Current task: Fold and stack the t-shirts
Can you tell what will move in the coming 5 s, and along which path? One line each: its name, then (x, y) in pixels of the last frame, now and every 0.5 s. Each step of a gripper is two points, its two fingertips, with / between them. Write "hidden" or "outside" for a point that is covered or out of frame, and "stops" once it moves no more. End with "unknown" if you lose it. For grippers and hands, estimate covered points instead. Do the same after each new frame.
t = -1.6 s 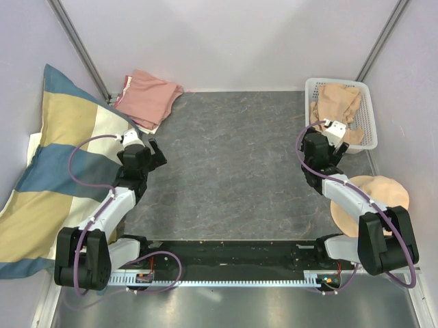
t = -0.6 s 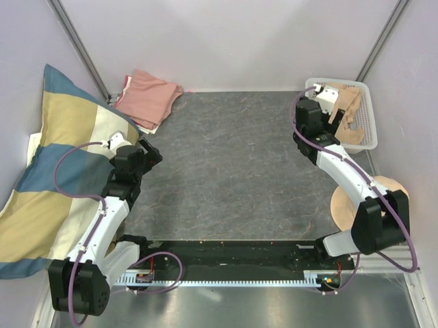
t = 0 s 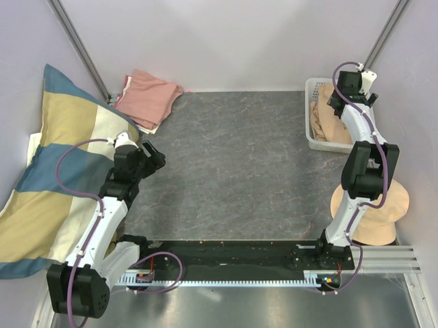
tan t-shirt: (336, 113) (335, 111) (335, 109) (325, 110) (270, 125) (235, 143) (243, 161) stops
robot's left gripper: (147, 165)/(163, 155) (146, 166)/(162, 157) (146, 168)/(162, 159) (146, 168)/(162, 160) (146, 167)/(162, 159) (148, 167)/(163, 159) (168, 169)/(185, 164) (190, 176)/(207, 174) (194, 171)/(215, 170) (205, 170)/(210, 169) (206, 165)/(206, 165)
robot's right gripper: (339, 104)/(359, 115) (324, 115)/(343, 124) (326, 132)/(326, 132) (332, 95)/(332, 95) (250, 77)/(250, 77) (267, 145)/(267, 145) (275, 164)/(275, 164) (275, 164)/(275, 164) (275, 165)/(275, 165) (276, 165)/(276, 165) (274, 167)/(282, 166)

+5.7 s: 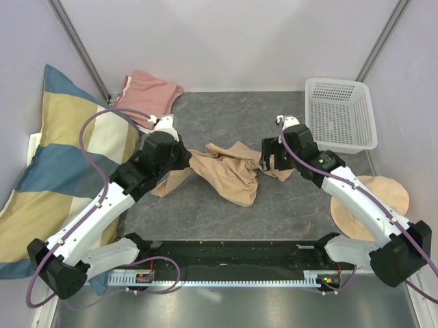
tan t-shirt: (224, 171) (224, 172) (224, 172) (224, 172) (227, 178) (226, 186) (209, 196) (218, 183) (225, 172) (228, 164) (220, 150)
robot's left gripper: (190, 154)/(190, 154) (195, 158)/(195, 158) (193, 157)/(193, 157) (193, 156)/(193, 156) (189, 159)/(189, 159) (182, 166)/(182, 166) (181, 170)/(181, 170) (203, 144)/(203, 144) (204, 141)/(204, 141) (199, 128)/(199, 128) (168, 90)/(168, 90)
robot's right gripper: (260, 162)/(281, 159) (225, 207)/(242, 193) (220, 203)/(238, 190) (227, 202)/(234, 196) (236, 186)/(236, 186) (244, 176)/(244, 176) (260, 172)/(260, 172) (270, 156)/(270, 156) (271, 146)/(271, 146) (274, 131)/(274, 131) (284, 84)/(284, 84)

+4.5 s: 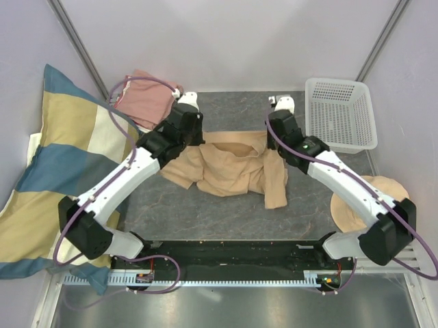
tan t-shirt: (229, 165) (220, 150) (217, 140) (226, 173) (229, 193) (230, 177) (228, 166) (226, 169) (226, 169) (225, 168) (220, 166)
robot's left gripper: (200, 132)/(200, 132) (170, 88)/(170, 88) (167, 102)/(167, 102) (142, 157)/(142, 157) (189, 112)/(189, 112) (204, 93)/(204, 93) (186, 82)/(208, 86) (183, 108)/(208, 110) (194, 180)/(216, 183) (203, 197)/(221, 199) (204, 197)/(204, 197)
robot's right gripper: (274, 135)/(274, 135) (284, 83)/(284, 83) (283, 97)/(283, 97) (305, 132)/(305, 132) (272, 115)/(272, 115) (275, 112)/(275, 112) (277, 101)/(293, 101) (282, 117)/(302, 118) (279, 153)/(298, 153) (277, 154)/(296, 155) (275, 156)/(295, 156)

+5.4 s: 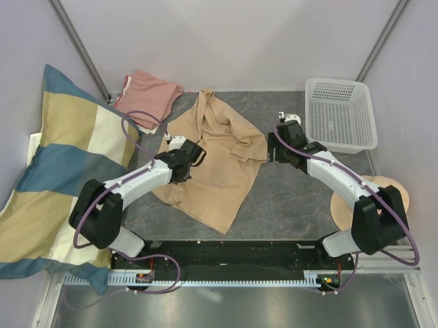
tan t-shirt: (210, 162) (210, 162) (215, 160) (225, 155) (233, 150) (235, 148) (237, 150) stops
white plastic basket: (340, 114) (340, 114) (340, 114) (341, 114) (344, 115) (352, 116) stops
robot's left gripper: (178, 177)/(178, 177) (175, 179)/(175, 179) (175, 180)/(175, 180) (178, 175)/(178, 175) (189, 146)/(189, 146) (184, 135)/(184, 135) (186, 128)/(186, 128) (166, 133)/(189, 132) (178, 176)/(201, 174) (176, 184)/(199, 181) (172, 189)/(194, 185)
robot's right gripper: (270, 155)/(289, 155) (236, 131)/(252, 125) (232, 134)/(233, 133) (259, 136)/(259, 136) (307, 144)/(307, 144) (320, 152)/(320, 152) (320, 163)/(320, 163) (310, 153)/(329, 160) (266, 169)/(284, 168) (260, 174)/(276, 171) (260, 168)/(275, 166)

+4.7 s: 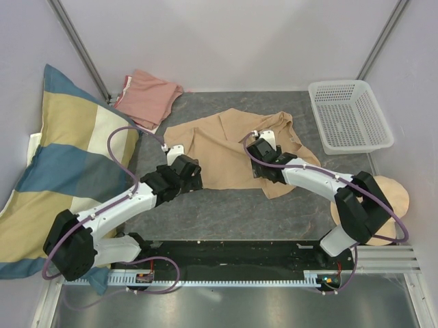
robot's left gripper: (175, 185)/(198, 181) (171, 189)/(194, 185) (170, 190)/(193, 186) (167, 186)/(188, 181) (166, 191)/(183, 185) (164, 197)/(184, 189) (163, 193)/(181, 184) (164, 192)/(181, 182) (162, 193)/(179, 183) (162, 192)/(178, 183) (162, 189)/(173, 183)
robot's right gripper: (260, 170)/(275, 168) (261, 169)/(275, 167) (269, 167)/(271, 167) (273, 169)/(273, 169) (274, 169)/(274, 169) (275, 170)/(275, 170) (275, 171)/(275, 171) stops

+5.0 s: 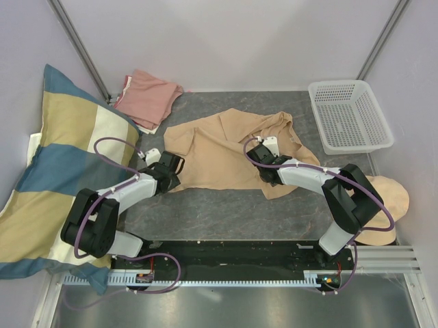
tan t-shirt: (239, 152) (239, 152) (239, 152) (239, 152) (240, 151) (239, 148) (233, 142) (229, 132) (232, 124) (245, 139) (239, 126)
robot's left gripper: (162, 189)/(173, 182) (163, 189)/(174, 183) (166, 190)/(177, 184) (173, 188)/(173, 188) (170, 173)/(170, 173) (164, 152)/(164, 152) (153, 137)/(153, 137) (146, 101)/(146, 101) (130, 73)/(130, 73) (126, 113)/(126, 113) (133, 104)/(133, 104)
robot's right gripper: (275, 174)/(275, 174) (275, 174)/(275, 174) (275, 174)/(275, 174) (275, 174)/(275, 174) (279, 170)/(279, 170) (292, 156)/(292, 156) (308, 135)/(308, 135) (330, 90)/(330, 90) (351, 51)/(351, 51) (375, 78)/(375, 78) (363, 79)/(363, 79)

